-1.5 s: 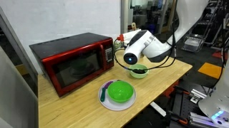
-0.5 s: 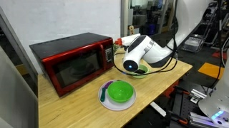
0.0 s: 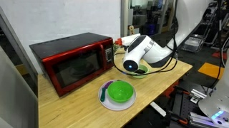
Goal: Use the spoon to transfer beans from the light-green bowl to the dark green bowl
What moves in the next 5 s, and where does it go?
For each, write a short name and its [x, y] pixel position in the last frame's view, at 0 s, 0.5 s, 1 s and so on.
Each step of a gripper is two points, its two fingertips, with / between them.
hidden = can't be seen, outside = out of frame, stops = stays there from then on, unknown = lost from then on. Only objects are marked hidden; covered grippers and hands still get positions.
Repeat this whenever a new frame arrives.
wooden spoon: [135, 44] [134, 46] [134, 49] [133, 51] [131, 54] [130, 57] [129, 56] [128, 56] [127, 56] [126, 57] [125, 59]
gripper: [133, 44]/[136, 44] [133, 44]/[136, 44] [133, 45]/[135, 45] [132, 51]/[134, 51] [130, 54]/[132, 54] [128, 56]/[130, 55] [125, 57]/[127, 56] [124, 56]/[126, 55] [124, 56]/[126, 55] [122, 58]/[125, 56] [122, 59]/[124, 57]

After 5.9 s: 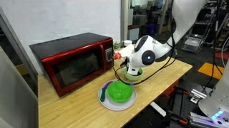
wooden spoon: [127, 61] [128, 61] [128, 62] [128, 62] [128, 61] [128, 59] [127, 59] [125, 60] [121, 64] [119, 66] [118, 66]
scoop of dark beans: [134, 74] [135, 75] [135, 75] [135, 75] [134, 74] [133, 71] [132, 71] [130, 73] [126, 77] [122, 80] [119, 80]
gripper: [123, 64]/[125, 63] [124, 65]/[126, 64] [126, 64]/[128, 63] [126, 62]/[128, 62] [126, 61]/[128, 60] [125, 57]/[127, 56] [124, 57]/[126, 56] [122, 59]/[124, 58] [117, 62]/[120, 62] [115, 64]/[118, 65] [115, 65]/[117, 65]

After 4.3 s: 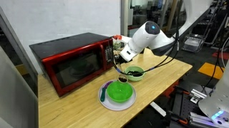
wooden spoon: [120, 66] [119, 66] [118, 66] [117, 66] [117, 66] [117, 66] [117, 66] [117, 66] [117, 67] [118, 69] [117, 71]
scoop of dark beans: [123, 80] [120, 80] [118, 80] [116, 80] [116, 80] [116, 80] [116, 80] [116, 80] [116, 81] [118, 84] [117, 87]

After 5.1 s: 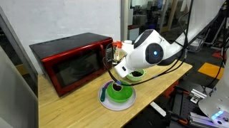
wooden spoon: [117, 71] [118, 72] [119, 72] [120, 70] [121, 69] [121, 67] [121, 66] [119, 65] [118, 66] stops
scoop of dark beans: [117, 87] [117, 89] [118, 90] [119, 92] [121, 95] [120, 96] [120, 97] hidden hidden hidden hidden
gripper: [115, 67]/[118, 68] [116, 68]/[119, 68] [116, 67]/[119, 67] [117, 65]/[120, 65] [119, 64]/[122, 64] [119, 63]/[123, 63] [118, 62]/[122, 62] [116, 62]/[120, 61] [115, 62]/[118, 61] [114, 64]/[118, 63] [114, 65]/[117, 63]

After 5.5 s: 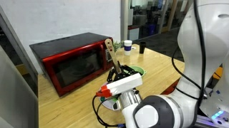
wooden spoon: [118, 67] [119, 67] [118, 66] [118, 65] [117, 64] [116, 63] [116, 58] [115, 51] [115, 49] [118, 49] [128, 44]
gripper: [113, 64]/[117, 63] [114, 64]/[118, 62] [114, 62]/[117, 60] [113, 62]/[117, 60] [113, 60]/[117, 58] [112, 59]/[116, 57] [112, 54]/[116, 53] [112, 47]/[116, 47] [113, 44]/[117, 45] [118, 45]/[120, 46] [127, 42]/[129, 44]

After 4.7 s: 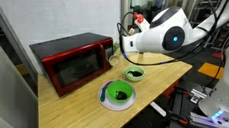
wooden spoon: [121, 48] [134, 41] [141, 38] [142, 41] [142, 47] [142, 45] [142, 45] [144, 46] [145, 50] [147, 54] [147, 57]
gripper: [122, 44]/[124, 46] [131, 40]/[133, 43] [139, 37]/[140, 40] [145, 41]/[145, 44] [144, 48]/[145, 50] [143, 48]/[144, 50] [145, 46]/[145, 48] [146, 47]/[146, 49] [147, 51]/[147, 53] [149, 55]/[149, 56] [150, 58]/[150, 59]

